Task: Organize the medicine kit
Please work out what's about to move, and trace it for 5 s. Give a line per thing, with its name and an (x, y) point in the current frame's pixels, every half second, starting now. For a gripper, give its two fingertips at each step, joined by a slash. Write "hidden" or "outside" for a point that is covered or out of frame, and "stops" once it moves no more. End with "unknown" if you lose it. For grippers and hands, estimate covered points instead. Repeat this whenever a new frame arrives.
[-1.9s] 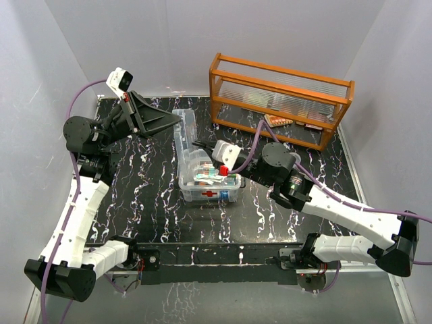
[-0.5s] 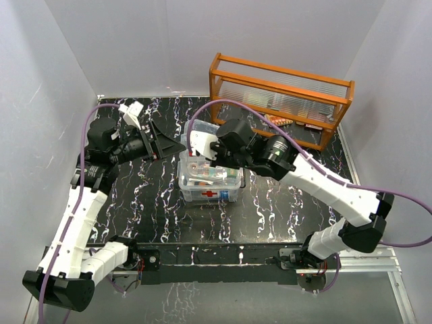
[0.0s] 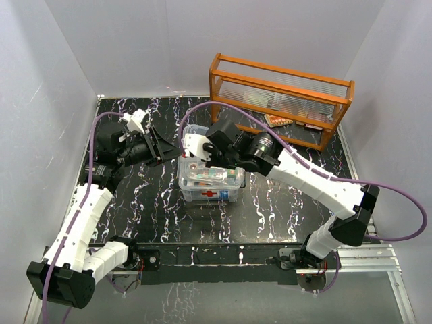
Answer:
clear plastic lid with black handle: (207, 154) (209, 158) (209, 160) (210, 163) (210, 164) stops
robot's left gripper: (177, 154)/(183, 151) (176, 158)/(181, 155) (173, 165)/(179, 162) (172, 168)/(178, 165) (174, 171)/(179, 167) (175, 173)/(181, 169) (173, 167)/(182, 163) (174, 171)/(182, 167) (176, 177)/(183, 173) (172, 164)/(182, 159) (176, 164)/(184, 159)
robot's right gripper: (220, 158)/(220, 155) (217, 160)/(217, 157) (211, 159)/(212, 156) (209, 162)/(209, 159) (206, 163)/(206, 161) (210, 163)/(214, 147) (235, 153)/(253, 147) (236, 165)/(249, 166) (237, 178)/(245, 178) (240, 166)/(255, 168) (238, 158)/(251, 160)

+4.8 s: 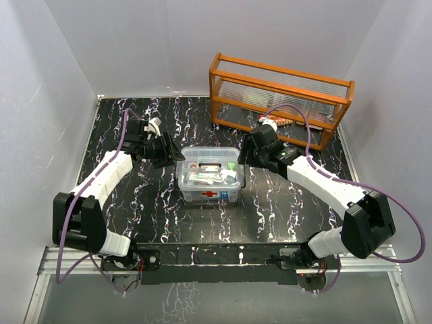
robot's left gripper: (174, 163)/(184, 158) (177, 164)/(185, 160) (174, 152)/(186, 148) (191, 150)/(206, 155) (198, 161)/(210, 168) (195, 156)/(208, 161) (195, 153)/(211, 158) (201, 155)/(219, 169) (204, 156)/(222, 173) stops
robot's right gripper: (239, 159)/(253, 161) (239, 158)/(251, 160) (240, 156)/(257, 160) (239, 159)/(254, 166) (239, 162)/(253, 169) (239, 162)/(253, 169) (240, 162)/(254, 170) (236, 166)/(251, 175) (234, 170)/(246, 180) (231, 172)/(242, 182) (235, 169)/(244, 175)

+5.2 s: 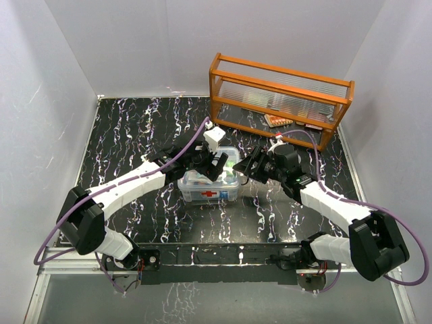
robot's left gripper: (204, 158)/(222, 171) (205, 158)/(222, 171) (204, 158)/(222, 171) (205, 158)/(222, 171) (205, 158)/(222, 170) (194, 148)/(215, 156) (154, 147)/(176, 139) (158, 170)/(170, 156) (166, 173)/(173, 157) (176, 175)/(178, 158) (175, 169)/(178, 155)
robot's right gripper: (234, 167)/(244, 173) (230, 167)/(241, 170) (230, 165)/(245, 169) (233, 164)/(244, 166) (236, 165)/(242, 165) (232, 162)/(246, 164) (212, 156)/(229, 154) (189, 167)/(208, 159) stops

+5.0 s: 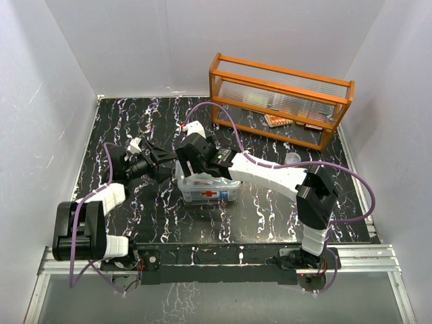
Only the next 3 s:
robot's left gripper: (176, 170)/(178, 155) (177, 178)/(183, 166) (176, 179)/(185, 172) (177, 180)/(183, 176) (170, 177)/(183, 172) (139, 151)/(164, 146) (104, 153)/(133, 148)
robot's right gripper: (187, 168)/(206, 160) (187, 168)/(206, 160) (188, 167)/(206, 160) (188, 167)/(207, 160) (189, 166)/(208, 159) (242, 144)/(266, 144) (292, 147)/(324, 152)

